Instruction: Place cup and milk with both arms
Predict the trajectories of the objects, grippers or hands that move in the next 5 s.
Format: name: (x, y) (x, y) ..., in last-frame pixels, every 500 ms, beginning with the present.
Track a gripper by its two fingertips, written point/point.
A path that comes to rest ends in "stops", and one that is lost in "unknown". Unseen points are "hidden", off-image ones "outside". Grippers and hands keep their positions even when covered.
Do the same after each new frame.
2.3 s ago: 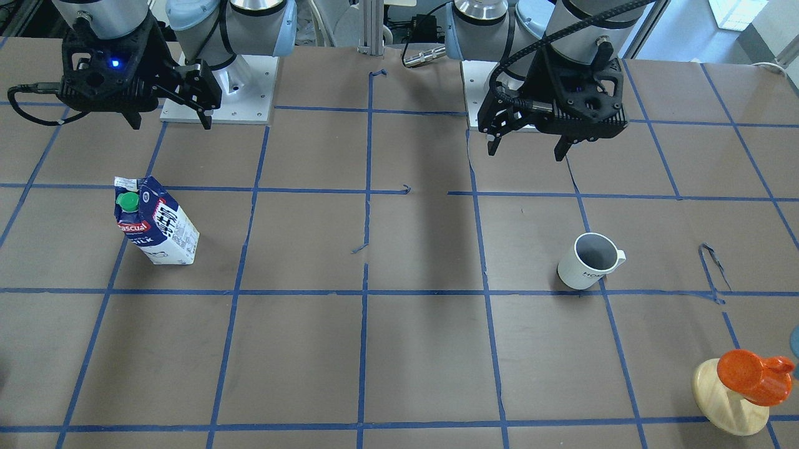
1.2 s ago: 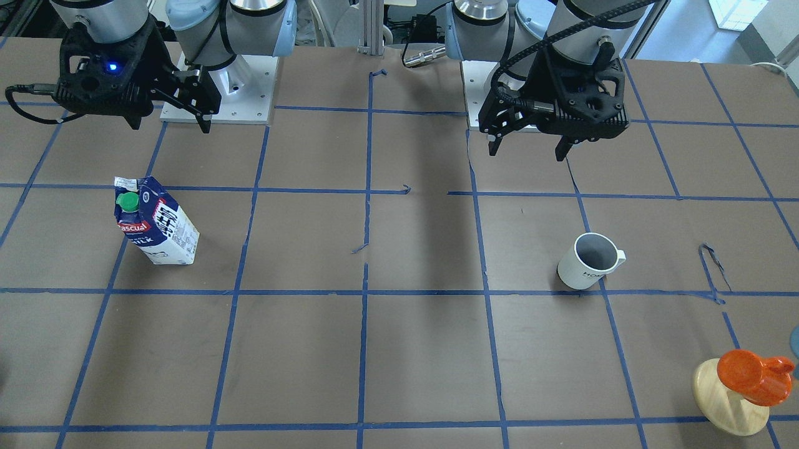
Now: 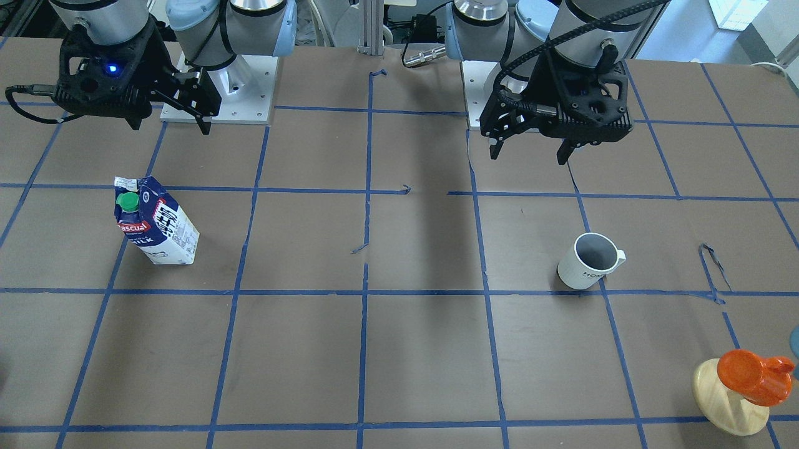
white mug: (589, 261) (589, 261) (589, 261) (589, 261) (589, 261) (588, 261) (586, 262) (539, 272) (489, 282) (440, 293) (406, 308)
robot's left gripper: (556, 161)/(494, 156) (556, 162)/(494, 158) (554, 165)/(493, 160) (557, 174)/(498, 169) (570, 240)/(519, 228) (594, 258)/(549, 247) (585, 260)/(554, 256) (562, 261)/(559, 261) (506, 263)/(504, 263) (419, 278)/(416, 278) (358, 309)/(356, 309)
robot's right gripper: (206, 131)/(142, 126) (206, 131)/(142, 127) (204, 136)/(140, 131) (197, 150)/(134, 145) (151, 167)/(88, 168) (149, 194)/(89, 195) (158, 200)/(102, 202) (159, 204)/(103, 207) (158, 209)/(106, 213) (156, 212)/(106, 216) (151, 210)/(102, 212)

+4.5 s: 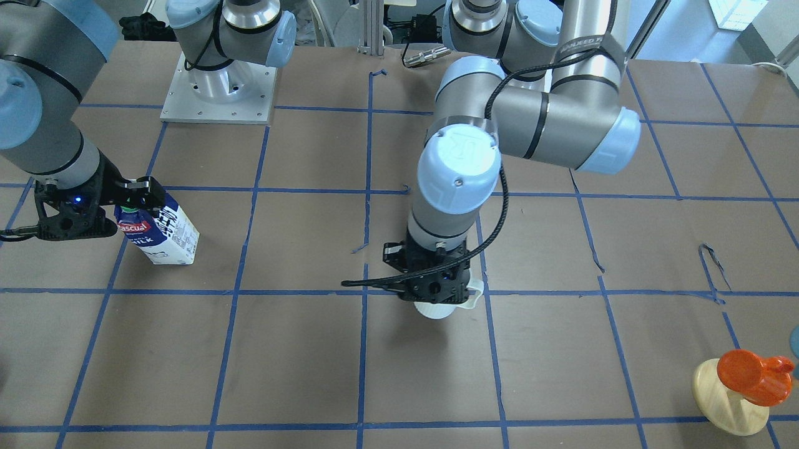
white mug: (442, 292) (408, 307) (374, 323) stops
blue and white milk carton: (157, 223) (157, 223) (157, 223) (157, 223) (157, 224) (163, 231) (201, 266) (245, 305) (267, 314) (288, 323) (307, 330)
robot's left gripper: (423, 276)/(421, 276) (360, 309)/(358, 308) (348, 315)/(346, 315) (361, 314)/(332, 311) (413, 282)/(355, 273) (494, 193)/(433, 186) (544, 173)/(486, 171) (565, 173)/(506, 171) (566, 174)/(507, 169) stops
robot's right gripper: (156, 212)/(106, 216) (151, 210)/(102, 213) (151, 206)/(103, 208) (150, 207)/(106, 209) (144, 209)/(122, 211) (144, 211)/(121, 211) (193, 240)/(168, 241) (238, 284)/(213, 287) (268, 307)/(243, 309) (293, 318)/(269, 318) (305, 316)/(281, 316)

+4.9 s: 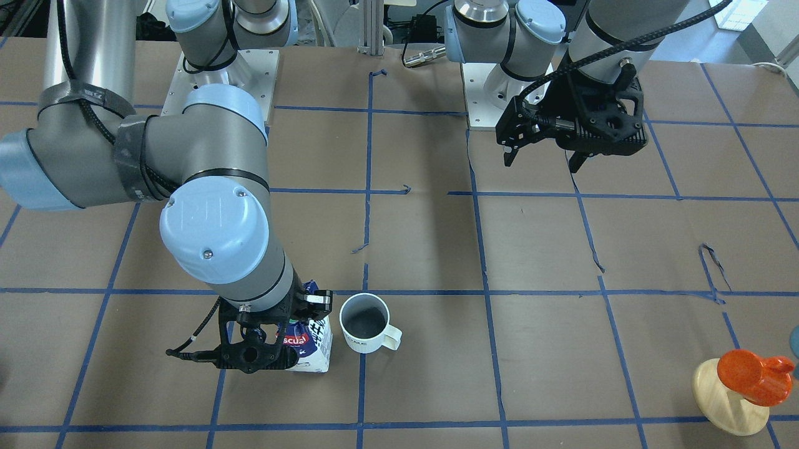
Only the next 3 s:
robot's right gripper: (303, 317)/(279, 316) (310, 314)/(287, 314) (319, 312)/(295, 311) (328, 310)/(270, 312) (294, 283)/(231, 285) (221, 207)/(154, 209) (209, 173)/(143, 174)

